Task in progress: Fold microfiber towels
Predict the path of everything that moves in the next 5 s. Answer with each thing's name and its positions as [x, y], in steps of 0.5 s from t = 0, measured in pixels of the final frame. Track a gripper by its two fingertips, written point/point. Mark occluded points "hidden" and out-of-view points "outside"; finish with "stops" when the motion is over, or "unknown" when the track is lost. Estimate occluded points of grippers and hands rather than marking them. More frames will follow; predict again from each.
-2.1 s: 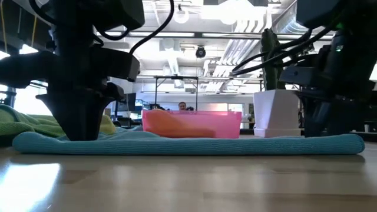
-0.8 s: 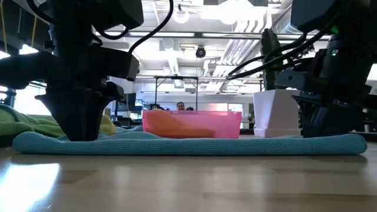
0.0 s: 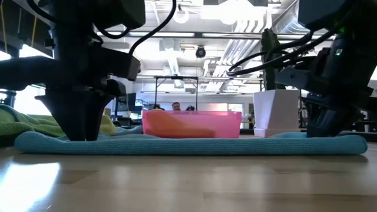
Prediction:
teal microfiber towel: [191, 145] [211, 145] [210, 139] [223, 132] [271, 127] [244, 130] [223, 134] [217, 133] [216, 138] [214, 141] [211, 140]
robot's left gripper: [88, 144]/[77, 147] [86, 143]/[76, 147] [74, 141]/[61, 144] [94, 109]/[85, 111] [63, 102]/[52, 106] [61, 99]/[48, 103] stops
robot's right gripper: [319, 153]/[319, 153] [346, 147]/[346, 147] [311, 88]/[311, 88] [311, 87]/[311, 87] [314, 73]/[314, 73] [218, 83]/[218, 83] [194, 95]/[194, 95] [180, 97]/[183, 99] [162, 82]/[178, 99] [180, 125]/[182, 120] [168, 159]/[174, 151]

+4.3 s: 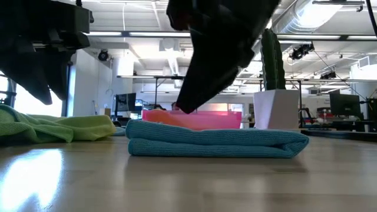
teal microfiber towel: [216, 141] [212, 141] [209, 140] [206, 140] [200, 108] [199, 111] [195, 106] [193, 111] [190, 108] [190, 105] [190, 103]
robot's left gripper: [61, 97]/[49, 101] [61, 97]/[50, 101] [62, 97]/[50, 101] [60, 97]/[49, 102] [39, 101]/[23, 105] [50, 76]/[38, 78] [72, 57]/[66, 55] [79, 57]/[73, 56] [82, 58]/[77, 57] stops
robot's right gripper: [180, 106]/[185, 110] [176, 148]/[181, 140] [166, 171]/[174, 162] [173, 164]/[174, 164] [170, 82]/[170, 82] [185, 99]/[185, 99] [184, 90]/[184, 90] [184, 108]/[184, 108] [181, 103]/[181, 103] [182, 97]/[182, 97] [181, 90]/[181, 90]

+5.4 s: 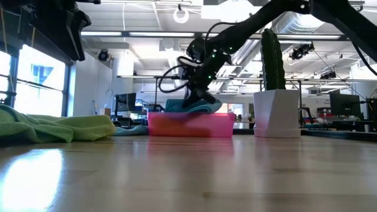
teal microfiber towel: [191, 112] [191, 117] [190, 122] [190, 122] [190, 122] [190, 122] hidden [190, 122] stops
lime green microfiber towel: [70, 128] [70, 128] [70, 128] [70, 128] [70, 128] [107, 119] [166, 97] [161, 120] [142, 132] [131, 137] [130, 136]
mint green microfiber towel: [16, 125] [16, 125] [16, 125] [16, 125] [16, 125] [38, 133] [47, 137] stops
robot's left gripper: [81, 58]/[76, 58] [82, 58]/[78, 58] [84, 58]/[80, 57] [70, 88]/[64, 89] [89, 119]/[85, 120] [119, 109]/[119, 108] [167, 10]/[167, 10] [125, 61]/[125, 61] [61, 85]/[61, 85] [47, 95]/[47, 95] [55, 87]/[55, 87]
robot's right gripper: [182, 107]/[182, 107] [179, 104]/[178, 101] [177, 88]/[178, 88] [189, 72]/[186, 79] [251, 116]/[244, 118] [280, 135]/[270, 127] [310, 87]/[305, 77] [233, 69]/[244, 69] [183, 104]/[191, 101] [141, 103]/[141, 108] [136, 108]/[133, 113]

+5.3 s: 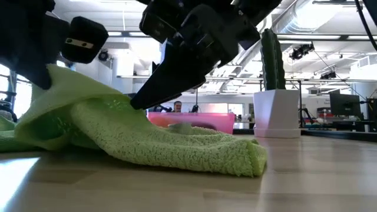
lime green microfiber towel: [127, 133] [121, 115] [109, 125] [113, 128] [121, 134] [125, 127] [146, 120] [158, 125] [171, 131] [186, 134] [191, 131]
robot's left gripper: [51, 82]/[51, 82] [49, 30]/[49, 30] [21, 49]/[21, 49] [30, 50]/[30, 50] [52, 51]/[52, 51] [69, 56]/[56, 54] [127, 31]/[115, 20] [135, 53]/[124, 47] [134, 53]/[123, 47] [134, 54]/[122, 48] [136, 56]/[127, 51]
robot's right gripper: [134, 105]/[130, 109] [148, 116]/[143, 121] [170, 131]/[165, 137] [171, 134]/[169, 140] [171, 139]/[171, 140] [192, 130]/[192, 130] [202, 67]/[202, 67] [215, 86]/[218, 92] [221, 112]/[221, 117] [250, 115]/[244, 120] [216, 69]/[212, 85]

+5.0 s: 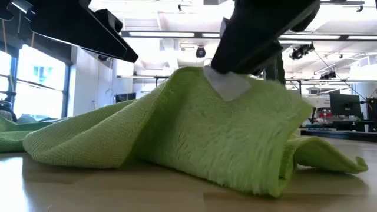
lime green microfiber towel: [191, 131] [193, 140] [193, 148] [187, 150] [179, 150] [178, 148] [196, 120] [203, 104] [199, 98] [192, 104] [197, 103]
robot's left gripper: [136, 56]/[127, 51] [136, 57]/[126, 52] [134, 60]/[124, 56] [131, 66]/[120, 64] [129, 67]/[118, 64] [125, 68]/[112, 64] [147, 26]/[135, 14] [173, 17]/[173, 9] [185, 37]/[183, 33] [158, 65]/[160, 74] [163, 48]/[167, 53]
robot's right gripper: [216, 69]/[212, 85] [233, 117]/[230, 129] [222, 117]/[228, 134] [233, 151]/[256, 178] [199, 192]/outside [211, 194]/[213, 196] [236, 55]/[236, 55] [202, 31]/[202, 31] [195, 16]/[195, 16] [209, 31]/[209, 31] [218, 30]/[218, 30]

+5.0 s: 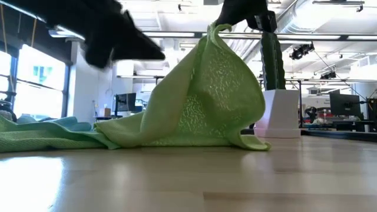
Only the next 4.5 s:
lime green microfiber towel: [197, 103] [190, 101] [191, 97] [199, 93] [215, 101] [222, 106] [220, 109] [217, 112] [214, 114] [201, 77]
robot's left gripper: [163, 48]/[167, 53] [185, 34]/[193, 31] [155, 52]/[163, 56] [132, 96]/[137, 101] [129, 111]/[124, 115] [186, 92]/[187, 93] [212, 119]/[218, 126] [203, 137]/[207, 140] [195, 100]/[195, 100] [156, 12]/[156, 12]
robot's right gripper: [218, 30]/[218, 30] [196, 9]/[196, 9] [207, 10]/[207, 10] outside outside [221, 12]/[221, 12] [220, 19]/[220, 19] [220, 20]/[220, 20] [254, 41]/[254, 41] [286, 7]/[286, 7]

